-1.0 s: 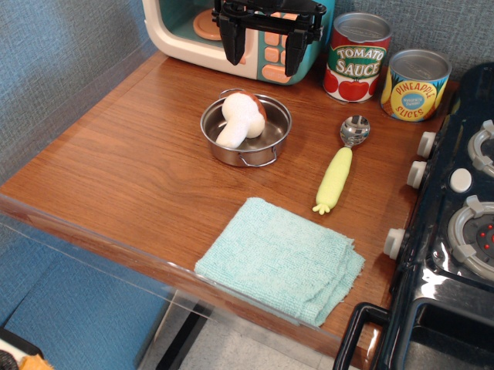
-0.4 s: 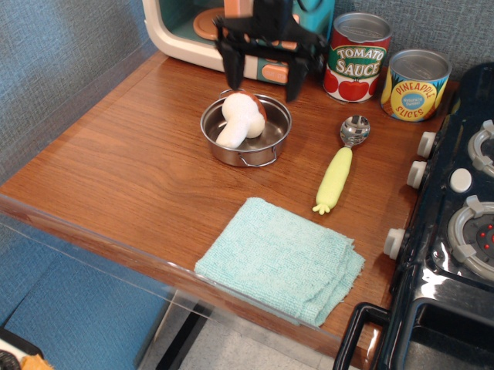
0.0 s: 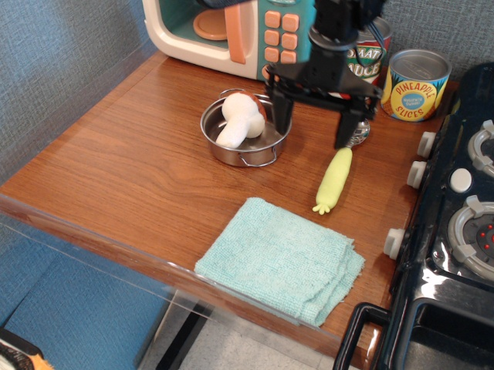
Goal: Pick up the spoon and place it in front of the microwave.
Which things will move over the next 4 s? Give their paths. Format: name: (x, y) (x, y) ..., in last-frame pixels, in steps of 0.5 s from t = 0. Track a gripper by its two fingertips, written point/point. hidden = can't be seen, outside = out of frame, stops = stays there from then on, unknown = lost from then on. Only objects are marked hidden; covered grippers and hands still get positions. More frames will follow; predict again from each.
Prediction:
spoon with green handle: (340, 164) (339, 165) (338, 166) (337, 167) (290, 127) (197, 90) (148, 104) (147, 100) (144, 105)
black robot gripper: (281, 133)/(340, 148) (288, 157)/(337, 170) (294, 181)/(334, 193) (301, 205)/(331, 215) (253, 164)/(283, 172) (158, 127)/(186, 136) (108, 131)/(130, 139) (104, 123)/(127, 133) (96, 119)/(134, 133)

